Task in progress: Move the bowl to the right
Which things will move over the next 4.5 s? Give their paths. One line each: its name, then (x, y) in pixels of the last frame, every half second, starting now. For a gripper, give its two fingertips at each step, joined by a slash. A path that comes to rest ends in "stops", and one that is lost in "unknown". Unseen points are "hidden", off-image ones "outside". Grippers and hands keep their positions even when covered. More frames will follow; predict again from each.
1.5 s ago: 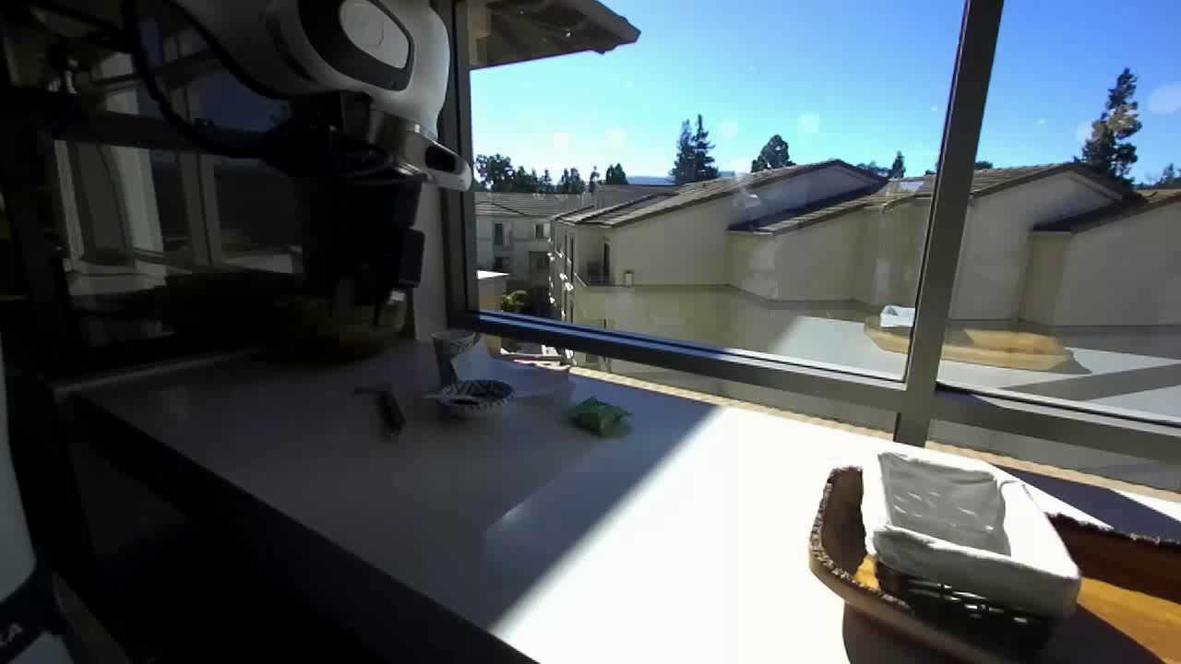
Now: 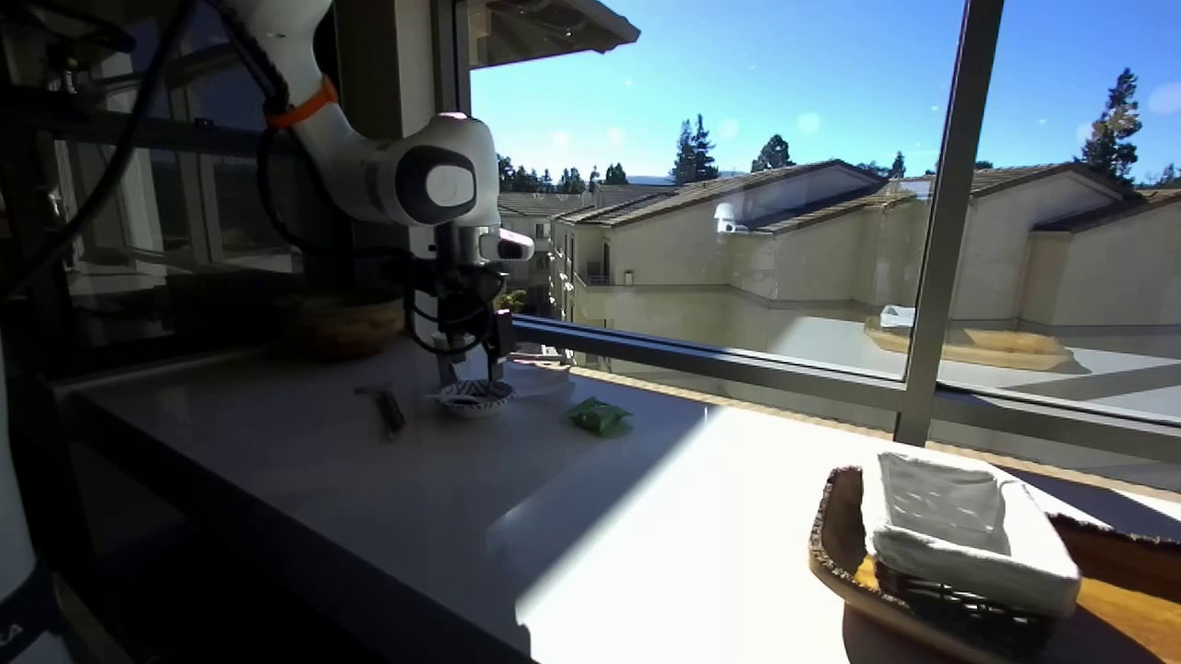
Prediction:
black and white patterned bowl: (476, 397) (476, 397) (476, 397) (476, 397) (476, 402) (484, 419) (512, 445) (551, 467) stops
gripper: (495, 377)/(460, 362) (514, 391)/(482, 375) (516, 409)/(487, 392) (517, 425)/(490, 409) (520, 431)/(492, 415) (523, 455)/(496, 439) (561, 474)/(528, 463) (623, 482)/(580, 481) (602, 453)/(566, 445) (536, 396)/(519, 383)

